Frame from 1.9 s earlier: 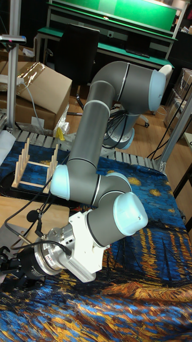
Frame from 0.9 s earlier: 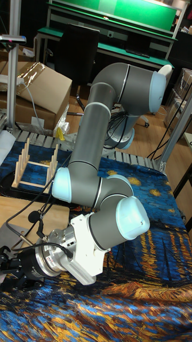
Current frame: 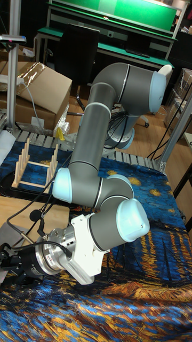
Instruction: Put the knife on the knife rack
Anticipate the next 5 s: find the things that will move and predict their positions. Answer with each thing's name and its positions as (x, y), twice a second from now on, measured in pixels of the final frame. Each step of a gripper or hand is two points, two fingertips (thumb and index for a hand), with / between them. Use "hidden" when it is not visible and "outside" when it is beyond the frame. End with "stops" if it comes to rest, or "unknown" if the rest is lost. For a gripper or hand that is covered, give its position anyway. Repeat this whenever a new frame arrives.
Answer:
steel cleaver knife: (7, 252) (7, 252) (7, 252) (7, 252) (7, 252) (5, 248) (3, 244) hidden hidden hidden (2, 240)
black two-finger gripper: (0, 267)/(0, 286) (0, 267)/(0, 286) (0, 267)/(0, 286) (0, 268)/(0, 286) (0, 273)/(0, 286) outside outside outside outside outside outside

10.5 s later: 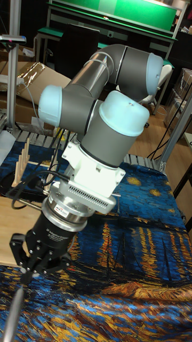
steel cleaver knife: (22, 286) (36, 293) (47, 306) (58, 319) (57, 316) (58, 314) (58, 311) (55, 303) (40, 278) (32, 279) (24, 281)
black two-finger gripper: (22, 283)/(26, 285) (35, 295)/(39, 297) (41, 301)/(48, 303) (47, 307)/(57, 309) (48, 332)/(66, 336) (47, 337)/(68, 341) (46, 337)/(67, 341) (47, 335)/(67, 340) (48, 322)/(68, 333) (36, 305)/(54, 317) (23, 289)/(40, 302)
human hand: outside outside outside outside (92, 267)/(82, 264) (86, 267)/(77, 263) (80, 266)/(72, 261) (69, 259)/(63, 253) (46, 232)/(44, 228) (41, 237)/(37, 232) (36, 242)/(30, 237)

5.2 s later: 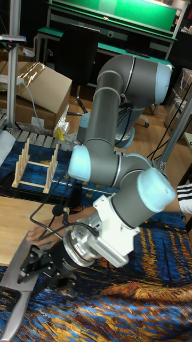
steel cleaver knife: (20, 281) (23, 282) (25, 283) (28, 284) (24, 280) (19, 275) (14, 270) (35, 278) (50, 284) (64, 292) (77, 299)
black two-finger gripper: (19, 282)/(34, 295) (21, 282)/(37, 294) (24, 282)/(40, 293) (27, 281)/(44, 292) (23, 277)/(36, 285) (18, 272)/(27, 277) (13, 266)/(17, 268) (35, 274)/(40, 275) (49, 281)/(54, 281) (62, 291)/(69, 290) (73, 298)/(81, 298)
human hand: (35, 243)/(28, 239) (39, 244)/(31, 240) (44, 246)/(35, 241) (49, 247)/(38, 242) (82, 245)/(73, 240) (122, 243)/(116, 238) (163, 241)/(159, 236) (163, 239)/(159, 234) stops

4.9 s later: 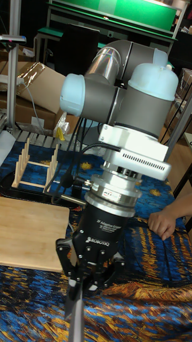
steel cleaver knife: (76, 299) (81, 297) (86, 295) (92, 293) (91, 268) (90, 242) (89, 220) (87, 202) (85, 189) (85, 179) (85, 169)
wooden peg knife rack: (35, 168) (35, 168) (35, 168) (35, 168) (35, 168) (35, 168) (35, 168) (35, 168) (37, 168) (45, 169) (52, 170)
black C-clamp: (54, 194) (54, 194) (54, 194) (54, 194) (54, 194) (54, 194) (54, 194) (54, 194) (56, 194) (63, 195) (71, 196)
black two-finger gripper: (72, 299)/(80, 298) (78, 296)/(86, 295) (84, 292)/(91, 292) (89, 289)/(96, 289) (90, 260)/(96, 260) (90, 232)/(96, 232) (89, 207)/(95, 207) (86, 189)/(92, 190) (84, 178)/(90, 178) (84, 172)/(89, 171) (83, 166)/(89, 165)
human hand: (164, 240)/(160, 235) (164, 240)/(160, 235) (164, 240)/(160, 235) (164, 240)/(160, 235) (164, 240)/(160, 235) (164, 240)/(160, 235) (164, 240)/(160, 235) (164, 240)/(160, 235) (160, 237)/(156, 232) (143, 220)/(139, 214) (126, 204)/(121, 196)

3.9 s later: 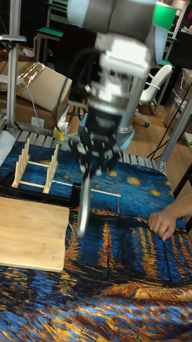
steel cleaver knife: (85, 191) (85, 181) (85, 171) (84, 166) (80, 171) (76, 175) (77, 177) (95, 178) (113, 179) (119, 181) (121, 184)
wooden peg knife rack: (35, 168) (43, 169) (51, 170) (62, 175) (81, 186) (99, 198) (110, 204) stops
black C-clamp: (54, 194) (62, 195) (70, 196) (78, 203) (89, 220) (99, 236) (105, 246) stops
wooden cutting board: (33, 235) (33, 235) (33, 235) (33, 236) (32, 240) (31, 244) (31, 246) stops
black two-finger gripper: (84, 179)/(90, 179) (84, 173)/(89, 173) (83, 167)/(89, 166) (81, 166)/(87, 164) (77, 170)/(83, 168) (73, 175)/(79, 173) (75, 178)/(80, 175) (92, 177)/(98, 175) (110, 177)/(115, 174) (115, 180)/(121, 177) (118, 183)/(124, 180)
human hand: (164, 240)/(160, 235) (147, 223)/(142, 217) (130, 207)/(125, 199) (123, 207)/(117, 199) (131, 232)/(124, 223) (139, 257)/(131, 248) (146, 270)/(137, 260) (155, 257)/(149, 250) (164, 245)/(161, 240) (169, 244)/(165, 240) (172, 246)/(169, 242)

